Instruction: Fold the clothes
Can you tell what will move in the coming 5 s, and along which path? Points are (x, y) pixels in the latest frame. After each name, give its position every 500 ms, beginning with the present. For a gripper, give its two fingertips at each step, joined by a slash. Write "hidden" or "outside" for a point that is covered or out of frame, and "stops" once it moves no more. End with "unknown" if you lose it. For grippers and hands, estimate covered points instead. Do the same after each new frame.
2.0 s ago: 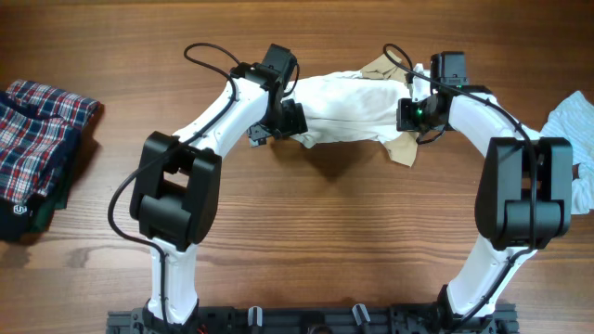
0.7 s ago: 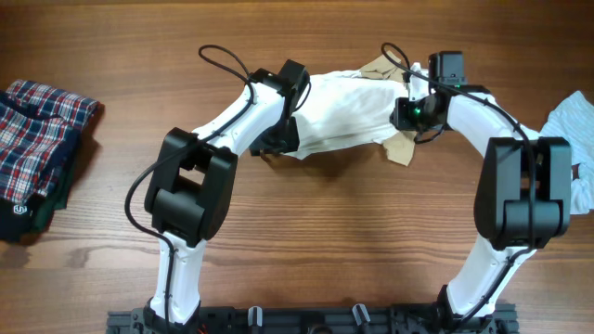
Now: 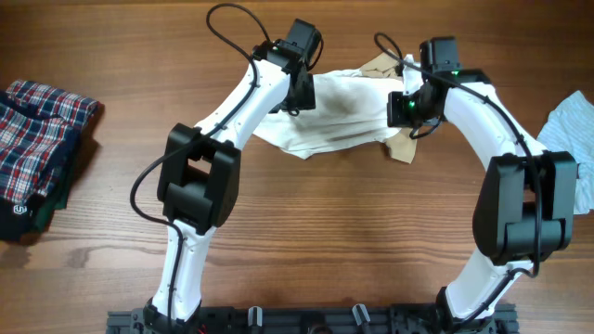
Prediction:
white shirt with tan sleeves: (342, 112) (342, 112) (342, 118) (342, 124) stops
robot's left gripper: (282, 104)/(306, 102) (290, 98)/(314, 98) (289, 100)/(315, 101) (285, 100)/(319, 102) (285, 98)/(318, 101) (304, 89)/(304, 89) (307, 107)/(307, 107) stops
robot's right gripper: (390, 119)/(391, 119) (394, 148)/(395, 148) (400, 178)/(400, 179) (397, 90)/(397, 90) (383, 82)/(400, 86) (386, 91)/(386, 91) (374, 97)/(375, 97) (377, 93)/(377, 93) (379, 78)/(380, 78) (380, 76)/(393, 77) (390, 74)/(397, 79)

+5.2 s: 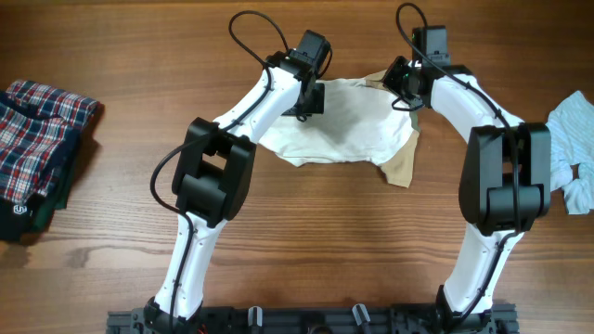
robot's left gripper: (306, 110)/(306, 110) (306, 110)/(307, 110) (306, 110)/(307, 110) (304, 109)/(309, 110) (303, 109)/(310, 110) (302, 110)/(310, 110) (302, 110)/(310, 110) (301, 110)/(310, 110) (301, 110)/(310, 110) (301, 110)/(310, 110) (284, 66)/(314, 66)
robot's right gripper: (388, 79)/(396, 85) (385, 81)/(393, 89) (386, 64)/(386, 64) (373, 46)/(396, 53) (378, 62)/(378, 62) (372, 70)/(372, 70) (388, 71)/(388, 71) (387, 70)/(387, 70) (377, 71)/(377, 71) (374, 65)/(376, 65) (405, 75)/(419, 76)

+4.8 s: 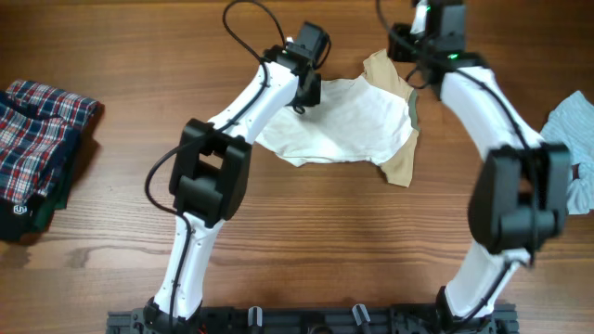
white shirt with tan sleeves: (344, 121) (344, 121) (344, 121) (339, 117) (334, 113) stops
robot's left gripper: (293, 98)/(307, 98) (300, 73)/(300, 73) (298, 96)/(299, 96) (286, 79)/(291, 79) (241, 60)/(288, 53) (228, 140)/(265, 124) (247, 141)/(285, 126) (251, 144)/(274, 133) (253, 143)/(271, 135) (255, 143)/(255, 143) (253, 132)/(254, 132)
robot's right gripper: (391, 34)/(415, 36) (409, 104)/(409, 104) (404, 134)/(404, 134) (404, 123)/(418, 124) (391, 126)/(421, 129) (394, 137)/(424, 144) (387, 148)/(416, 156) (386, 150)/(407, 156) (387, 145)/(403, 151) (396, 153)/(396, 153) (396, 144)/(397, 144)

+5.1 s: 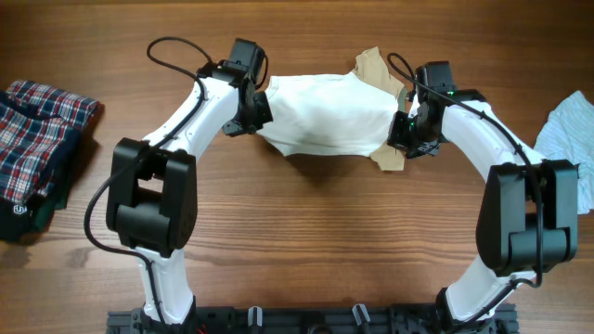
robot's left gripper: (254, 127)/(255, 127) (256, 115)/(256, 115) (262, 107)/(262, 107) (255, 113)/(274, 110) (236, 101)/(272, 93) (241, 106)/(278, 97) (241, 111)/(278, 102) (241, 111)/(278, 102) (240, 110)/(278, 101) (235, 109)/(270, 100) (245, 53)/(276, 46)
robot's right gripper: (396, 144)/(397, 144) (403, 129)/(403, 129) (397, 120)/(398, 120) (389, 107)/(404, 115) (394, 115)/(417, 121) (394, 132)/(412, 137) (389, 131)/(410, 136) (389, 116)/(390, 116) (370, 78)/(400, 87) (371, 84)/(402, 84) (379, 29)/(408, 29)

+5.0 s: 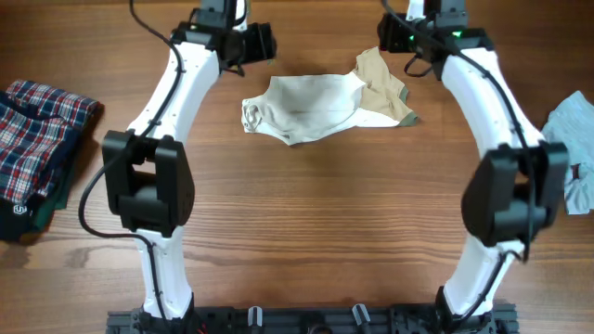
white shirt with tan sleeves: (329, 103) (329, 104) (329, 104) (329, 104) (329, 103) (327, 101) (325, 101) (323, 108) (321, 113) stops
robot's left gripper: (245, 53)/(276, 46) (266, 49)/(295, 51) (265, 67)/(289, 68) (265, 75)/(284, 76) (274, 74)/(274, 74) (271, 74)/(271, 74) (264, 80)/(264, 80) (264, 95)/(264, 95) (271, 103)/(271, 103) (274, 106)/(274, 106) (277, 93)/(289, 94)
robot's right gripper: (379, 29)/(408, 29) (358, 56)/(384, 52) (358, 57)/(384, 54) (360, 59)/(381, 56) (368, 60)/(370, 60) (373, 47)/(374, 47) (373, 68)/(374, 68) (373, 83)/(377, 83) (376, 98)/(380, 98) (369, 110)/(392, 109) (367, 96)/(400, 95)

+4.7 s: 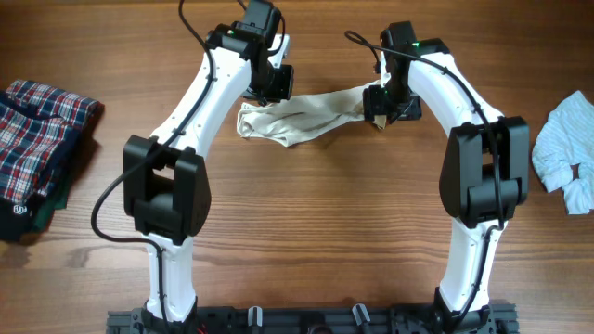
white shirt with tan sleeves: (321, 115) (320, 114) (317, 114) (317, 113) (314, 114) (314, 114) (308, 111) (300, 107) (295, 104) (304, 104) (309, 105)
robot's left gripper: (280, 96)/(283, 96) (282, 97)/(288, 98) (276, 117)/(284, 118) (273, 117)/(286, 118) (218, 114)/(256, 100) (239, 135)/(265, 124) (233, 123)/(235, 123) (198, 94)/(200, 93) (264, 81)/(267, 81) (263, 82)/(286, 87) (260, 99)/(281, 101)
robot's right gripper: (368, 118)/(397, 117) (377, 91)/(377, 91) (369, 102)/(370, 102) (373, 76)/(384, 74) (360, 91)/(373, 87) (361, 95)/(372, 91) (349, 100)/(358, 98) (327, 83)/(357, 73) (368, 77)/(403, 74) (385, 91)/(419, 92) (385, 94)/(419, 95)

